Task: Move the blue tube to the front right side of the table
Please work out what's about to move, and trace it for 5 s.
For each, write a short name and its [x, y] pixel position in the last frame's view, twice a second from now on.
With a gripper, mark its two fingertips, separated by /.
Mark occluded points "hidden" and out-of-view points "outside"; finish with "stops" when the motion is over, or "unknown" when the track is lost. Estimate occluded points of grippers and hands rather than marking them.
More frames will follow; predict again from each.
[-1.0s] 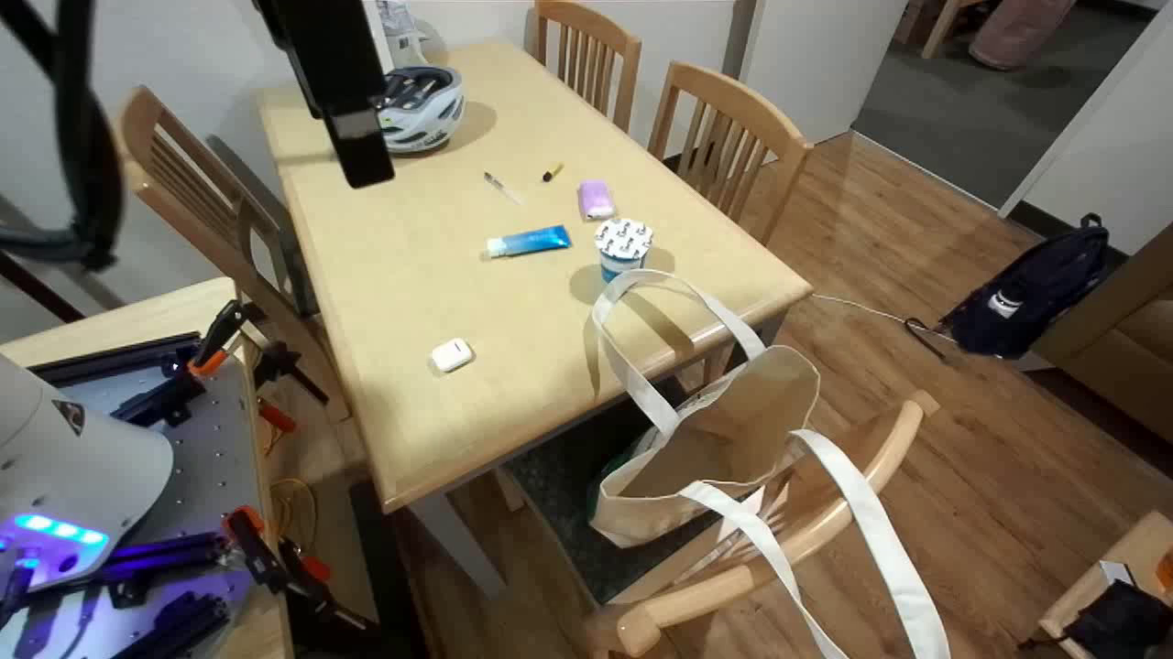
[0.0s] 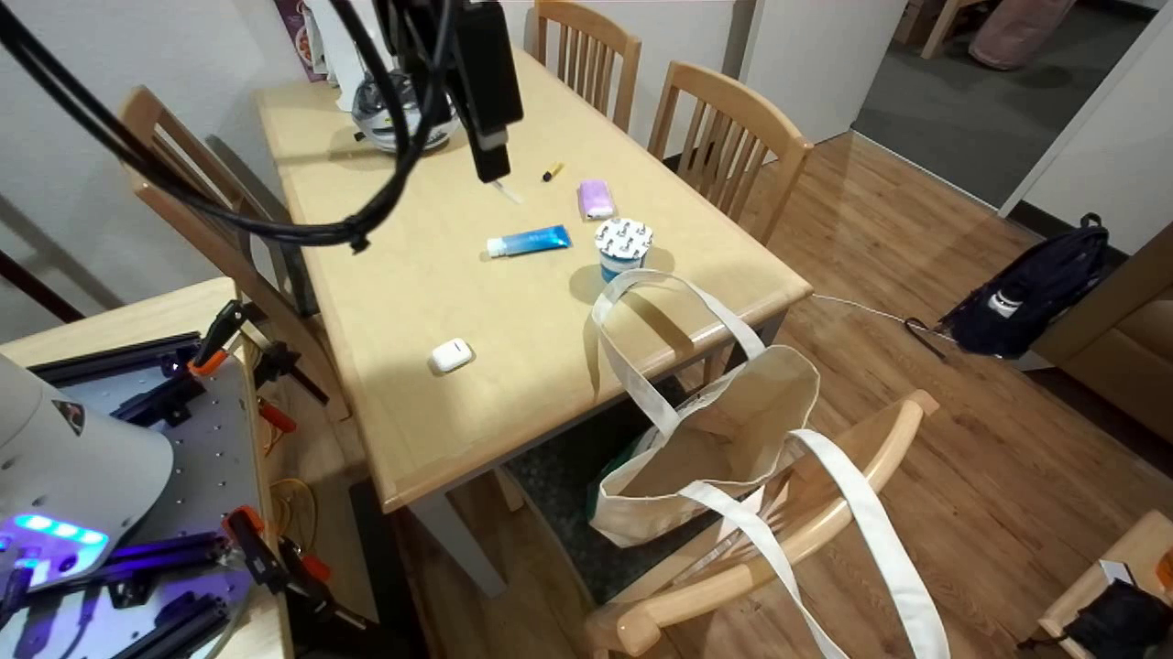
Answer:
gripper: [493, 177]/[443, 128] [513, 172]/[470, 136] [511, 176]/[473, 139] [509, 190]/[479, 158] [515, 199]/[491, 165] [503, 216]/[499, 181] [510, 215]/[507, 180] [542, 201]/[534, 167] [558, 202]/[548, 169] [544, 210]/[536, 178] [511, 244]/[507, 213]

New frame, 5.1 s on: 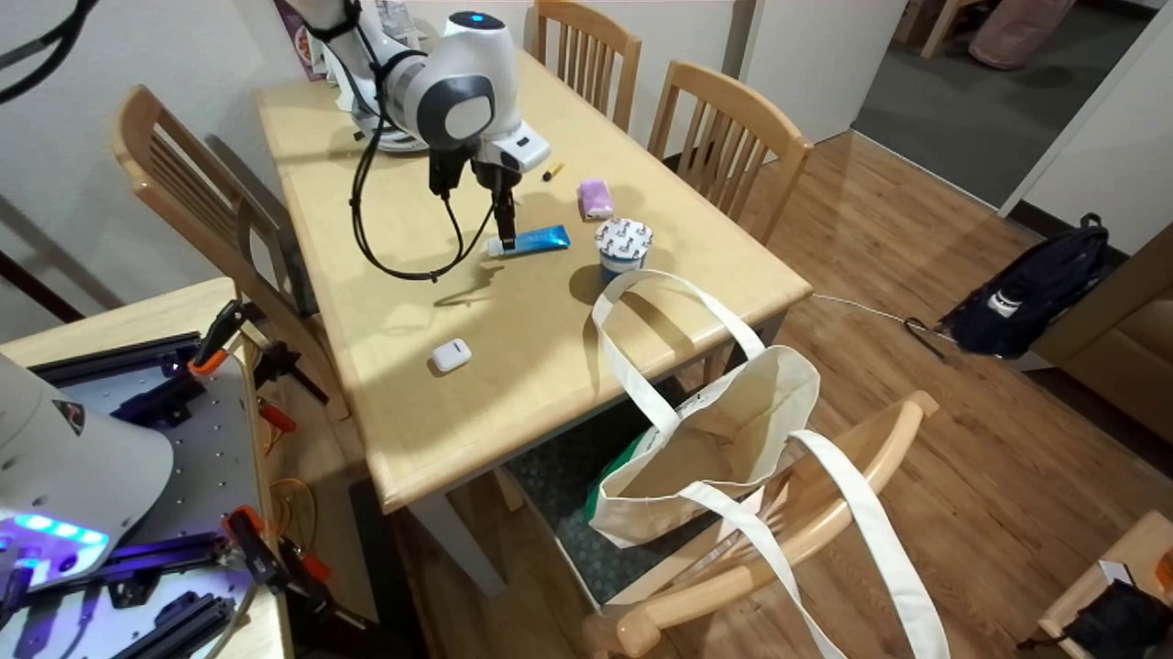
blue tube with white cap: [530, 242] [530, 242] [513, 242] [496, 242] [474, 247] [431, 284] [416, 306] [421, 315] [428, 329] stops
gripper: [508, 248]/[504, 217] [505, 259]/[506, 228] [517, 252]/[518, 236] [508, 242]/[507, 236] [463, 251]/[462, 249] [419, 290]/[417, 287] [399, 319]/[397, 316] [410, 323]/[408, 321] [412, 341]/[411, 338] [428, 346]/[421, 324] [454, 322]/[437, 282]

